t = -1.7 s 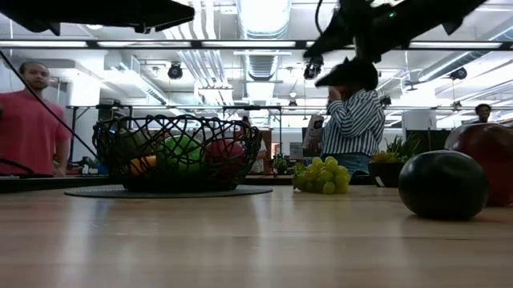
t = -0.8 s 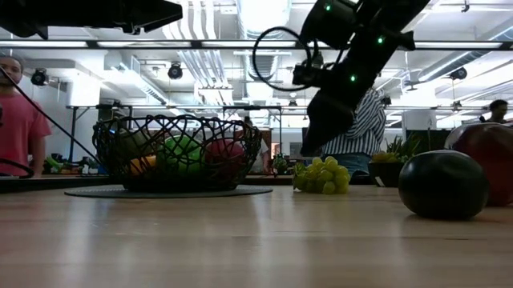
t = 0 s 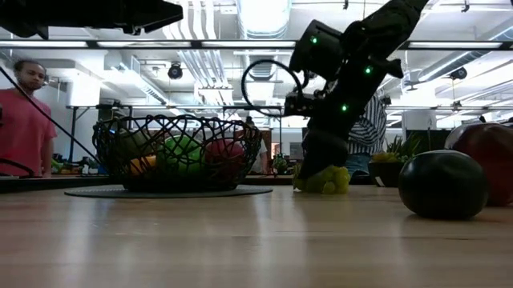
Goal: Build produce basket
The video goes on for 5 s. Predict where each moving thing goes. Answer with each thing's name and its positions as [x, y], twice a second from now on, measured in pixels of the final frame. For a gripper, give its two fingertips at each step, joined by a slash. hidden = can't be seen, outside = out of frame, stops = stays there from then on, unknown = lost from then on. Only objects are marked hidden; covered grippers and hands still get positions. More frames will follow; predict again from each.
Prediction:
green grape bunch: [321, 176] [322, 176] [323, 176] [325, 173] [326, 159] [304, 130] [306, 87] [301, 52] [288, 50] [256, 53] [219, 75]
robot's left gripper: [180, 14]/[180, 10] [180, 14]/[180, 10] [180, 14]/[180, 10] [180, 14]/[180, 10] [180, 15]/[180, 11] [180, 15]/[180, 10] [180, 14]/[179, 10] [173, 2]/outside outside outside outside
robot's right gripper: [298, 180]/[300, 172] [300, 181]/[302, 177] [301, 179]/[301, 179] [297, 136]/[297, 136] [300, 100]/[300, 100] [301, 70]/[301, 70] [297, 28]/[297, 28] outside outside outside [219, 21]/[219, 21]

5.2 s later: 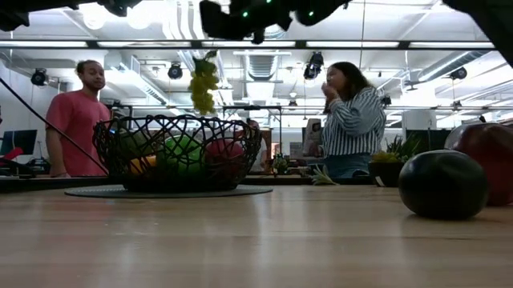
green grape bunch: [204, 84] [189, 110] [194, 123] [198, 136] [200, 140] stops
robot's right gripper: [210, 31]/[210, 31] [187, 57]/[187, 57] [182, 88]/[182, 88] [187, 102]/[187, 102] [194, 113]/[194, 113] [192, 112]/[199, 112] [227, 84]/[233, 85] [278, 68]/[281, 70] [365, 98]/[376, 106] [448, 128]/[464, 129] [453, 136]/[465, 135]

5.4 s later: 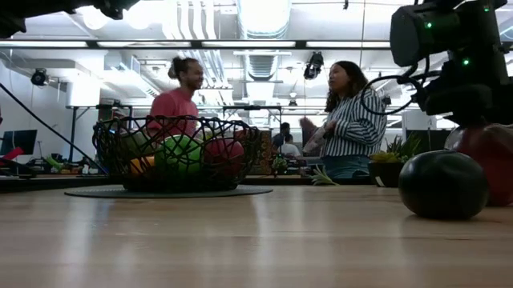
large dark red apple: [486, 165] [486, 165] [486, 165] [486, 165] [479, 165] [484, 170] [502, 170] stops
robot's right gripper: [492, 161]/[505, 156] [423, 152]/[436, 146] [476, 150]/[486, 146] [476, 173]/[493, 168] [465, 192]/[484, 187] [450, 188]/[466, 184] [449, 187]/[458, 185] [441, 178]/[447, 177] [436, 172]/[437, 172] [428, 162]/[428, 162] [396, 119]/[396, 119]

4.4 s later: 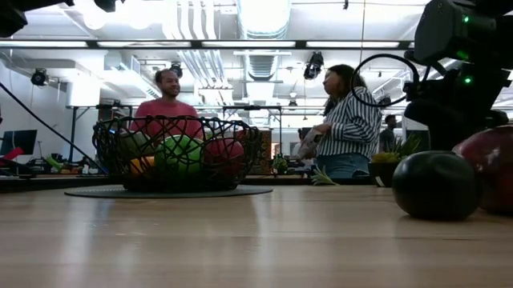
red grape bunch: hidden hidden [337, 50] [307, 44] [252, 65] [230, 106] [227, 130] [227, 135] stops
robot's left gripper: outside outside outside outside outside outside [135, 1]/outside [135, 1]/outside [135, 1]/outside outside outside
robot's right gripper: [433, 169]/[433, 169] [406, 130]/[406, 130] [351, 51]/[351, 51] [306, 8]/[306, 8] [250, 34]/[250, 34] [222, 83]/[222, 83] [220, 112]/[220, 112] [224, 120]/[224, 120] [221, 119]/[229, 120] [237, 81]/[248, 83] [280, 47]/[284, 52]

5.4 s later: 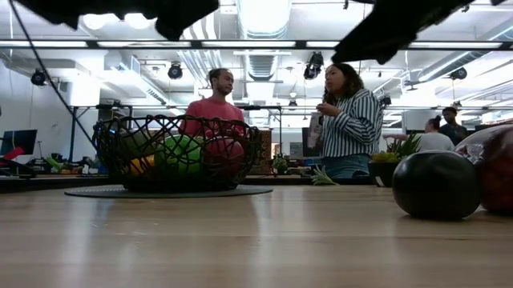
dark plum: [437, 186] [437, 186] [437, 186] [437, 186] [436, 185] [434, 185] [432, 184] [381, 154] [300, 104] [218, 54] [166, 50]
robot's left gripper: outside outside [351, 11]/outside [399, 106]/[438, 95] [400, 148]/[442, 143] [400, 147]/[441, 141] [407, 179]/[453, 179] [411, 170]/[447, 169] [354, 110]/[374, 111] [233, 48]/[236, 39] [163, 52]/[172, 47]
robot's right gripper: [335, 51]/[332, 59] [361, 8]/[353, 15] [360, 12]/[355, 17] outside outside outside outside/[374, 1] outside/[373, 4] [378, 1]/[373, 4] [377, 5]/[372, 9] outside/[361, 2]

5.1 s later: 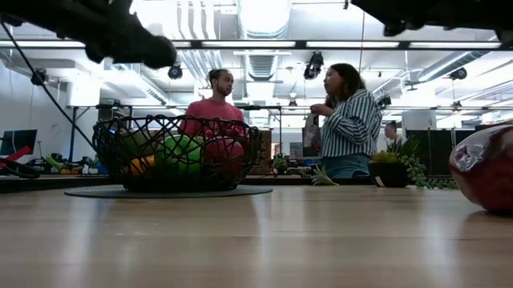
dark plum: [157, 52] [160, 70] [167, 107] [162, 129] [160, 134] stops
robot's left gripper: [160, 56]/[169, 51] [159, 72]/[170, 71] [172, 105]/[186, 102] [158, 137]/[173, 135] [157, 141]/[173, 139] [158, 137]/[177, 135] [175, 95]/[191, 88] outside outside outside outside
robot's right gripper: outside [321, 19]/[321, 21] [314, 18]/[314, 20] [314, 21]/[313, 23] [314, 21]/[313, 23] [314, 22]/[313, 24] [313, 25]/[313, 27] [315, 55]/[314, 57] [316, 63]/[315, 66] [308, 23]/[307, 27] [351, 35]/[349, 42]

